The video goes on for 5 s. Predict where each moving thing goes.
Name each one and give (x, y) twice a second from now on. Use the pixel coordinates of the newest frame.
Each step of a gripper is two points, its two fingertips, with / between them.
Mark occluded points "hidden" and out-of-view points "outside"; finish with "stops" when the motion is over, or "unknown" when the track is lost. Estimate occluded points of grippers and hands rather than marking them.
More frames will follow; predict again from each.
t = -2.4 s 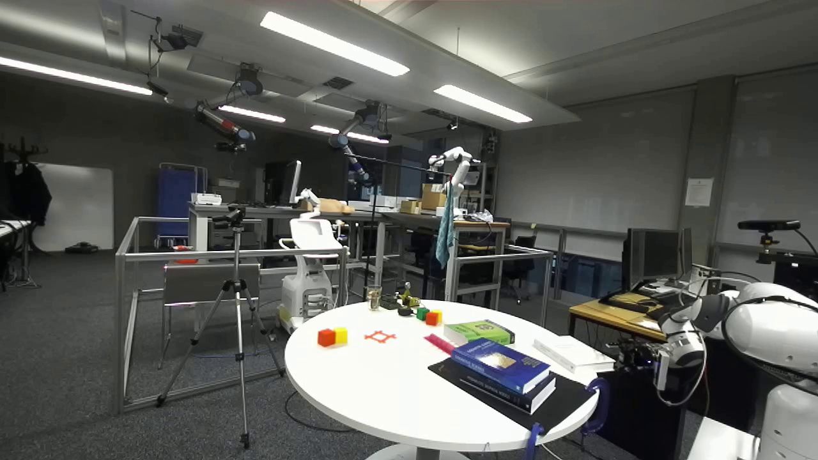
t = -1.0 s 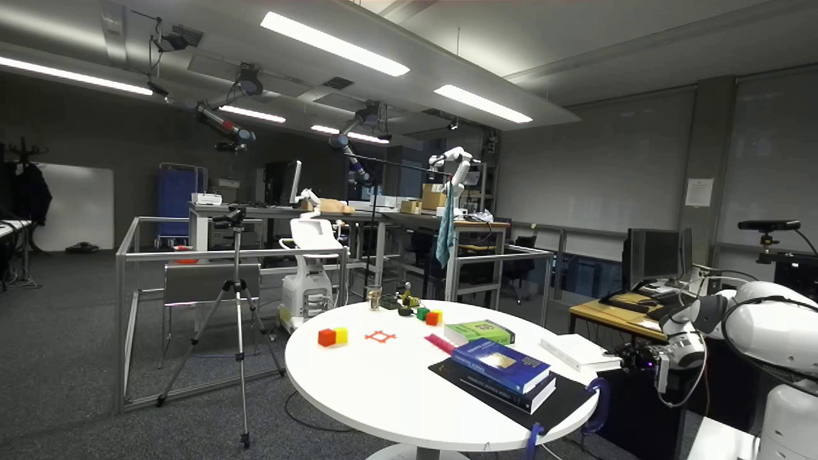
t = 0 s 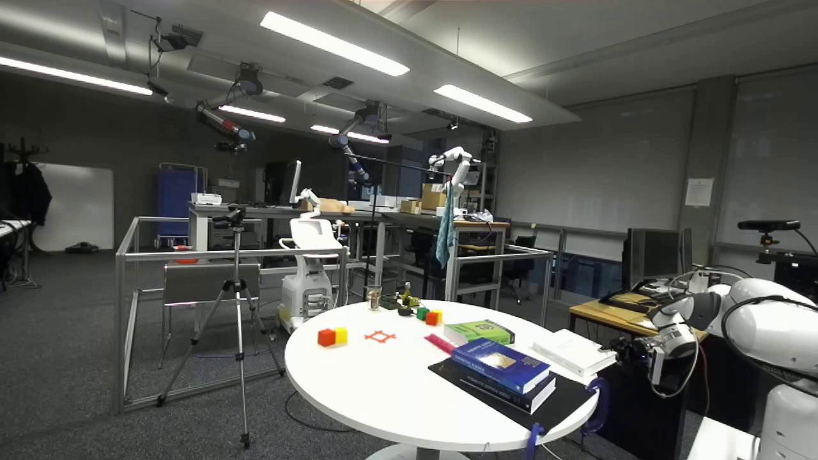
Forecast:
white book: (574, 353) (571, 349) (567, 345) (563, 338) (558, 333) (550, 334) (542, 336) (536, 336) (529, 339) (522, 344) (516, 349)
gripper: (599, 362)/(600, 352) (594, 358)/(595, 349) (594, 350)/(596, 341) (591, 343)/(593, 334) (583, 338)/(585, 329) (575, 338)/(578, 329) (567, 342)/(569, 332) (564, 342)/(567, 331) (554, 342)/(556, 331) (548, 349)/(549, 338) (544, 353)/(546, 342)

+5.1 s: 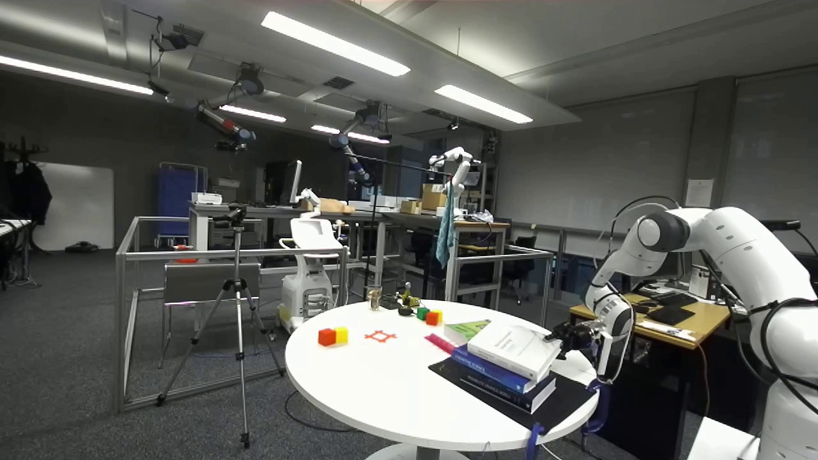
gripper: (543, 354)/(545, 343) (539, 354)/(540, 343) (538, 355)/(539, 344) (537, 355)/(540, 339) (536, 356)/(539, 336) (537, 360)/(537, 342) (540, 362)/(538, 344) (545, 362)/(542, 348) (552, 350)/(548, 339) (563, 338)/(558, 333) (580, 335)/(578, 335)

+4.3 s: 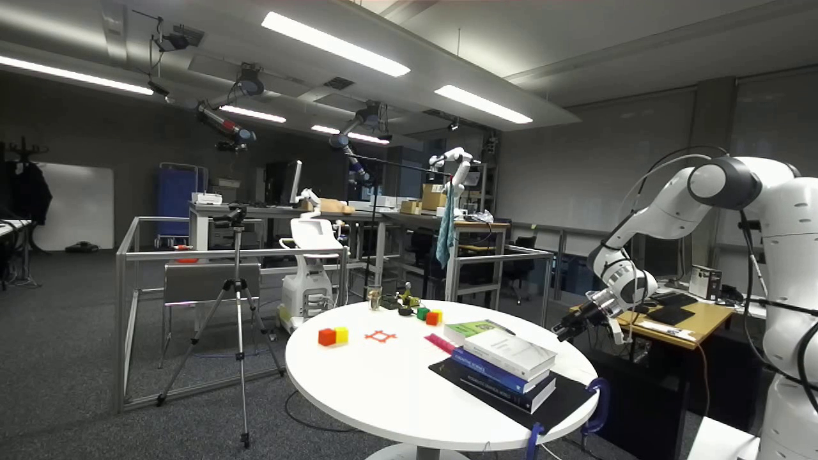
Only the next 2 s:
gripper: (559, 341)/(554, 334) (575, 337)/(571, 335) (589, 333)/(589, 335) (596, 327)/(599, 330) (600, 317)/(605, 321)

